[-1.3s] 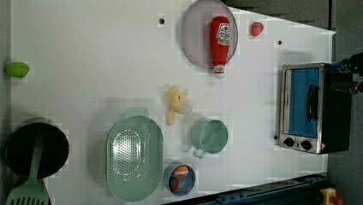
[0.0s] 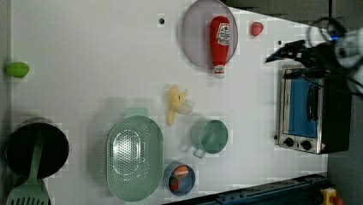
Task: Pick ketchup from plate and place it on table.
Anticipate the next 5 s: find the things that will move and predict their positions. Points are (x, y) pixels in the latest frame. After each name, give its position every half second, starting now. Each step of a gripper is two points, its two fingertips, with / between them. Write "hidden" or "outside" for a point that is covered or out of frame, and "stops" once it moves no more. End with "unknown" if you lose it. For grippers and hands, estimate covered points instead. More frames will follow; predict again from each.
red plush ketchup bottle: (220, 44) (220, 44) (220, 44) (220, 44) (220, 42) (220, 39) (237, 39) (281, 31) (292, 59) (284, 87) (263, 100)
black robot gripper: (265, 61)/(284, 76) (239, 60)/(260, 68) (227, 50)/(245, 58) (214, 42)/(231, 49) (206, 44)/(220, 47) (207, 42)/(217, 44) (222, 42)/(232, 44) (263, 34)/(273, 38) (273, 60)/(282, 65) (271, 86)/(281, 91) (262, 92)/(276, 100)

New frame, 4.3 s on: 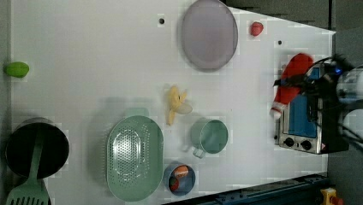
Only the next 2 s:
red plush ketchup bottle: (292, 83) (270, 96) (249, 108) (237, 116) (237, 116)
black robot gripper: (274, 84)/(282, 88) (265, 90)/(277, 96) (256, 96)/(272, 105) (282, 95)/(298, 105) (352, 84)/(361, 93)

